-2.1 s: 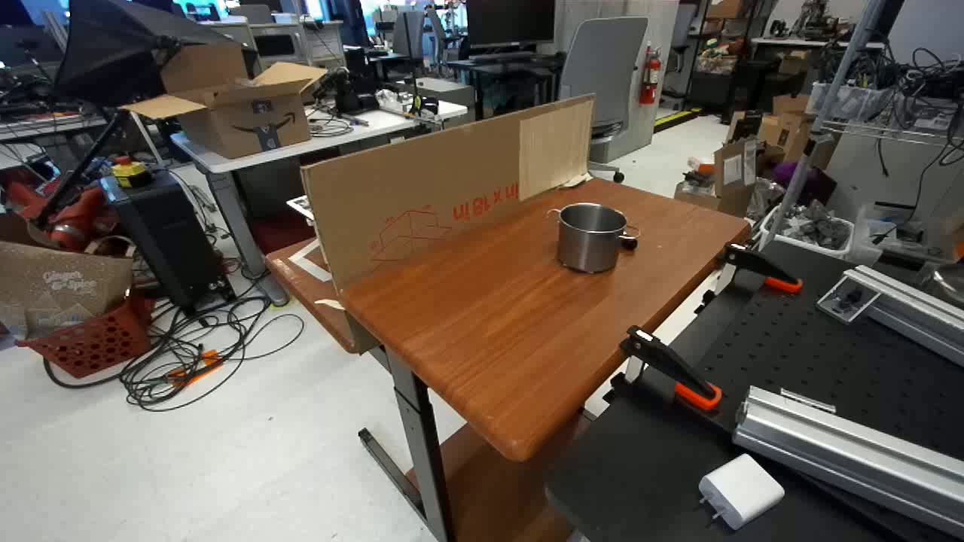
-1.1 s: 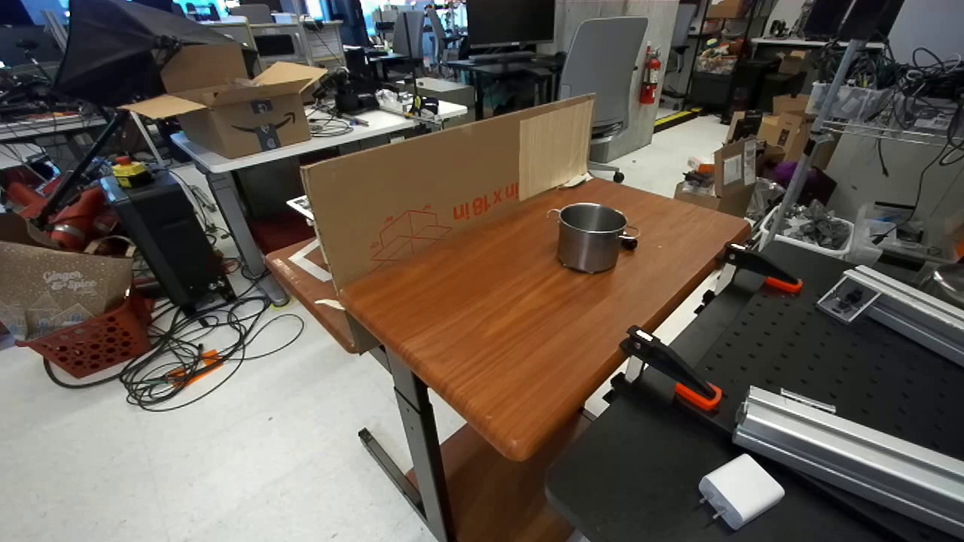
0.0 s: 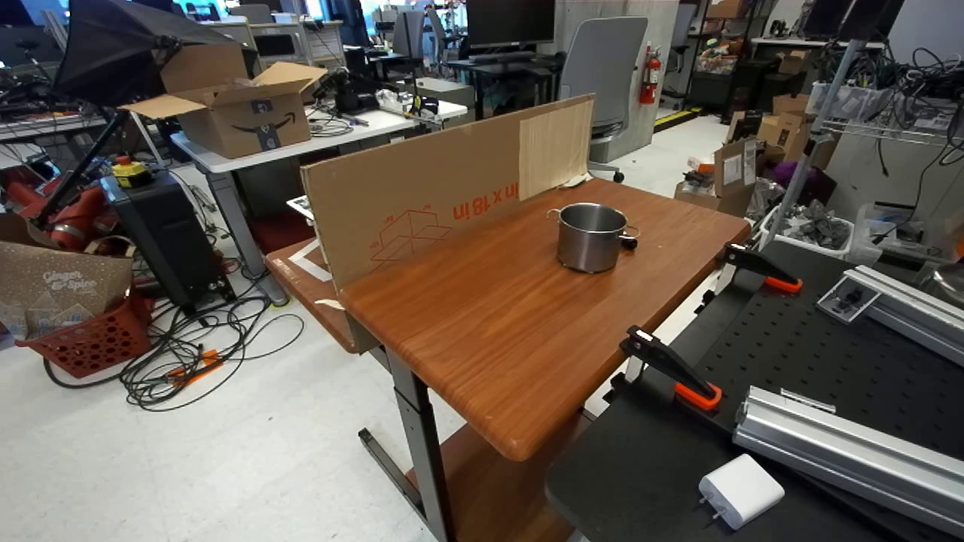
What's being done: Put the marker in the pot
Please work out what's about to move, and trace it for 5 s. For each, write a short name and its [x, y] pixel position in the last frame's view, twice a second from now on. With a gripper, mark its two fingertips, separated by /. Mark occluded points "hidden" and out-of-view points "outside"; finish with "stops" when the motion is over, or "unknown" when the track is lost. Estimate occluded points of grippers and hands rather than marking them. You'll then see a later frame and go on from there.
gripper: [856, 34]/[826, 29] [856, 34]/[826, 29] [856, 34]/[826, 29] [856, 34]/[826, 29] [856, 34]/[826, 29] [856, 33]/[825, 28] [828, 18]/[792, 9] [765, 52]/[720, 40] [694, 85]/[645, 74] [670, 128]/[621, 124] [660, 159]/[612, 157]

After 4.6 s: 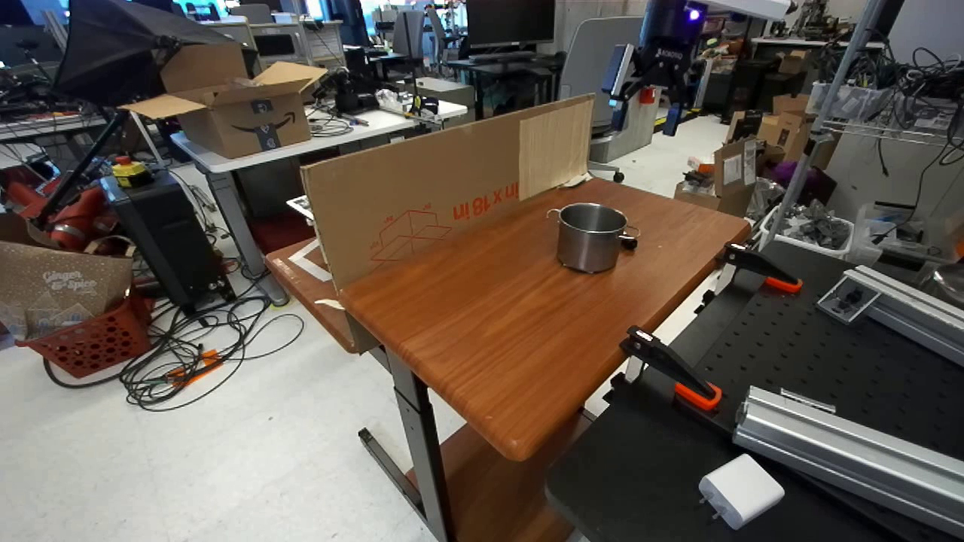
black and white marker: [610, 230] [610, 230] [610, 230] [610, 230] [610, 230] [621, 230] [611, 220] [621, 189] [615, 183] [605, 184] [595, 185]
gripper: [668, 135]/[620, 131] [656, 164]/[608, 163] [646, 191]/[597, 192] [639, 205]/[592, 207] [633, 216]/[587, 218] [620, 220]/[599, 222] [612, 211]/[601, 212] [617, 173]/[606, 173] [615, 152]/[604, 152] [600, 157]/[589, 157] [586, 160]/[574, 160]

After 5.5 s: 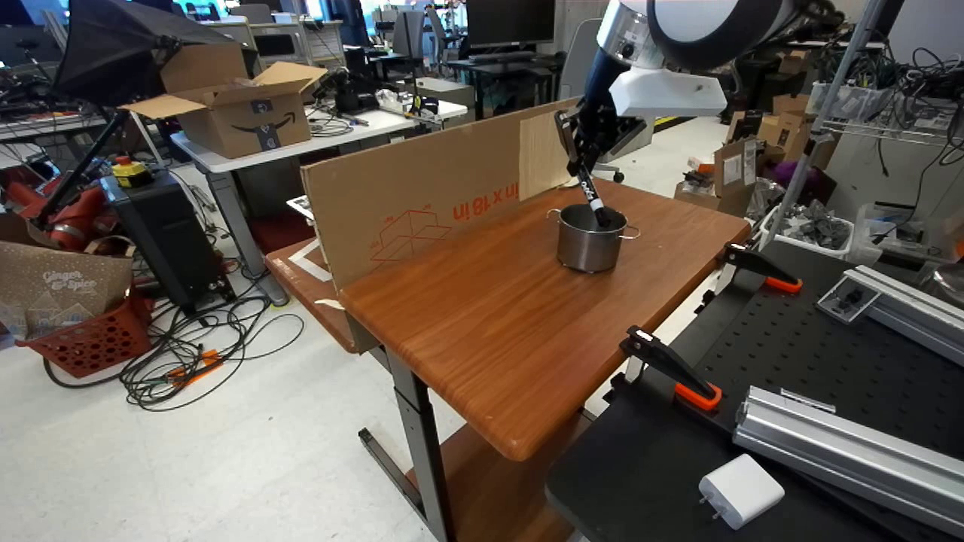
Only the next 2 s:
black and white marker: [592, 197] [586, 210] [587, 216] stops
gripper: [582, 172]/[572, 173] [575, 184]/[564, 186] [578, 189]/[557, 193] [591, 179]/[544, 188] [593, 179]/[545, 188]

